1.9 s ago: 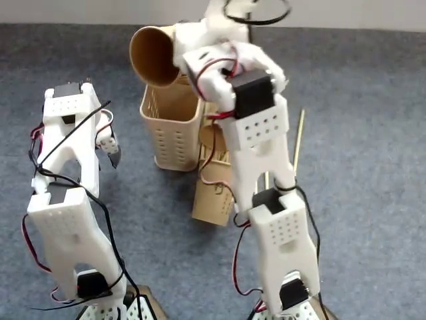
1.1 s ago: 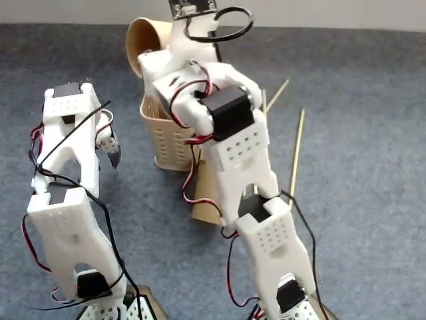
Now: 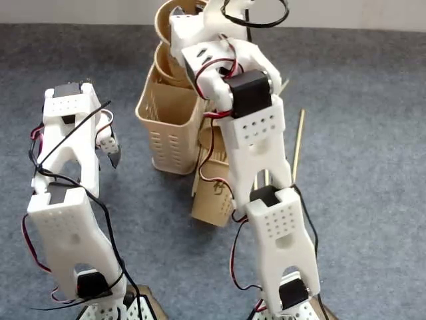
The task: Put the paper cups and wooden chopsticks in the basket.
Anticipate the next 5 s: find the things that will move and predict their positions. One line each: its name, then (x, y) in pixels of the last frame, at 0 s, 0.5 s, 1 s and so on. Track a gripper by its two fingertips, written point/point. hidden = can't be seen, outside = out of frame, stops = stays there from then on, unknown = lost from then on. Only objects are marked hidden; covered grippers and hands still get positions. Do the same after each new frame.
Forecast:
brown paper cup: (183, 33) (179, 36) (175, 38) (168, 38) (165, 37) (164, 36) (164, 39) (170, 55) (172, 58) stops
nested brown paper cups: (180, 67) (181, 67) (181, 67) (175, 65) stops
right gripper: (178, 15)/(194, 12) (188, 22)/(209, 18) (199, 29)/(224, 24) (202, 67)/(227, 63) (204, 85)/(228, 81) (195, 76)/(218, 70) (184, 65)/(208, 58) (202, 51)/(230, 43) (248, 98)/(269, 96) (247, 134)/(265, 126) (234, 163)/(248, 147)

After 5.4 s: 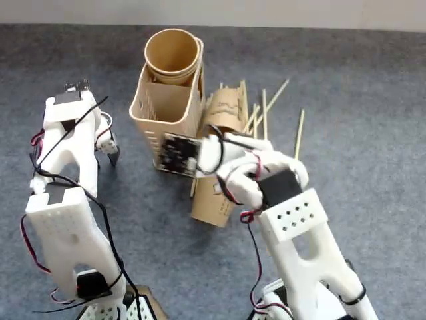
brown paper cup: (222, 120) (224, 119) (225, 118) (229, 57) (181, 47) (169, 64) (167, 56) (175, 47) (172, 41) (160, 45) (171, 51)
right gripper: (223, 187)/(234, 163) (227, 165)/(238, 146) (233, 141)/(244, 127) (246, 64)/(255, 54) (208, 56)/(218, 46) (192, 68)/(202, 59) (188, 61)/(198, 52) (191, 45)/(202, 37) (184, 20)/(197, 19) (166, 28)/(181, 24) (186, 48)/(208, 43)

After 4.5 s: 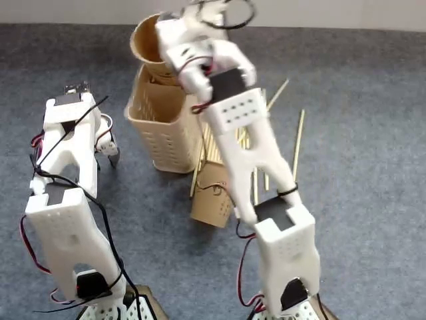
brown paper cup: (160, 45) (171, 51) stops
brown paper cup: (217, 192) (217, 192) (217, 192) (217, 192) (216, 188) (216, 184) (218, 188) (222, 193) (238, 107) (176, 3) (171, 17)
right gripper: (166, 28)/(181, 24) (186, 48)/(208, 43) (195, 94)/(216, 86) (203, 140)/(225, 129) (208, 169)/(230, 156) (211, 172)/(230, 161) (217, 175)/(230, 167) (228, 175)/(236, 169) (241, 95)/(250, 88) (192, 15)/(201, 8) (183, 27)/(192, 19)

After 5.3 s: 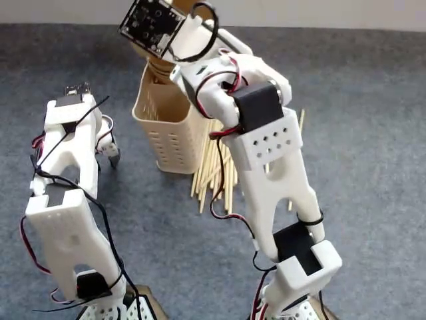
brown paper cup: (174, 57) (174, 57) (174, 57) (174, 57) (174, 57) (174, 57) (174, 57) (174, 57) (182, 62) (169, 63) (172, 63)
brown paper cup: (172, 53) (172, 53) (172, 53) (172, 53) (172, 53) (172, 53) (172, 53) (172, 53) (181, 59) (168, 59) (171, 60)
brown paper cup: (168, 25) (186, 26) (174, 16) (173, 19) (189, 23) (178, 28) (173, 23) (172, 49) (181, 55) (168, 56) (171, 56)
left gripper: (114, 169)/(99, 171) (114, 169)/(99, 171) (114, 169)/(99, 171) (114, 169)/(99, 171) (115, 169)/(99, 171) (115, 169)/(99, 171) (115, 169)/(99, 171) (114, 169)/(99, 171) (115, 169)/(99, 171) (114, 169)/(99, 171) (112, 130)/(89, 132)
right gripper: (178, 35)/(186, 25) (194, 41)/(201, 32) (189, 31)/(196, 22) (187, 30)/(193, 20) (202, 32)/(207, 23) (190, 37)/(194, 28) (193, 32)/(201, 13) (198, 15)/(223, 3) (181, 65)/(200, 60) (178, 44)/(200, 37) (244, 90)/(266, 89)

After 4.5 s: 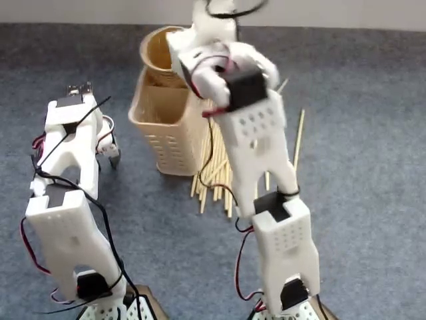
brown paper cup: (169, 63) (172, 63) (174, 63) (175, 63) (175, 63) (167, 64) (148, 68) (159, 68) (150, 66) (147, 67) (146, 67)
brown paper cup: (168, 59) (171, 60) (174, 60) (174, 60) (174, 60) (167, 61) (148, 65) (159, 64) (150, 63) (146, 63) (145, 64)
brown paper cup: (168, 56) (171, 56) (174, 57) (174, 57) (174, 57) (167, 58) (147, 62) (159, 61) (150, 60) (146, 60) (145, 61)
beige plastic basket: (168, 109) (170, 109) (172, 109) (172, 109) (172, 109) (160, 110) (145, 113) (156, 113) (149, 112) (146, 112) (145, 113)
nested brown paper cups: (170, 67) (172, 68) (174, 68) (175, 68) (175, 68) (166, 69) (148, 73) (159, 72) (151, 71) (147, 71) (147, 72)
left gripper: (114, 169)/(99, 171) (112, 130)/(89, 132) (110, 90)/(80, 93) (129, 107)/(104, 110) (149, 125)/(128, 127) (135, 126)/(126, 126) (124, 130)/(117, 130) (138, 128)/(131, 128) (135, 105)/(113, 106) (102, 135)/(80, 138) (62, 178)/(45, 184)
right gripper: (178, 44)/(200, 37) (244, 90)/(266, 89) (310, 137)/(331, 140) (302, 171)/(321, 173) (294, 205)/(311, 205) (293, 212)/(309, 212) (293, 212)/(309, 212) (293, 212)/(309, 212) (292, 214)/(308, 214) (287, 201)/(305, 201) (282, 186)/(301, 185)

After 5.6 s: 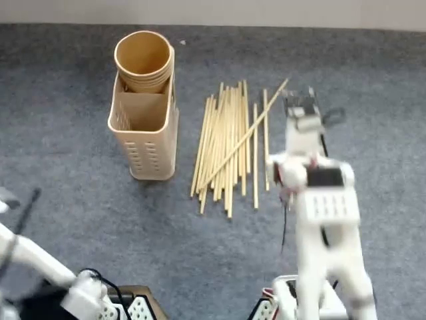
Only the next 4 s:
wooden chopstick: (242, 139) (242, 139) (242, 139) (242, 140) (241, 141) (248, 135) (223, 72) (165, 63) (138, 60)
left gripper: (15, 230)/(3, 239) (52, 257)/(40, 267) (59, 257)/(47, 265) (60, 252)/(48, 259) (61, 248)/(49, 255) stops
right gripper: (276, 167)/(297, 165) (238, 135)/(258, 131) (236, 139)/(253, 136) (237, 142)/(250, 140) (240, 145)/(246, 143) (246, 133)/(252, 132) (214, 44)/(221, 41) (153, 33)/(160, 29) (128, 39)/(135, 36)

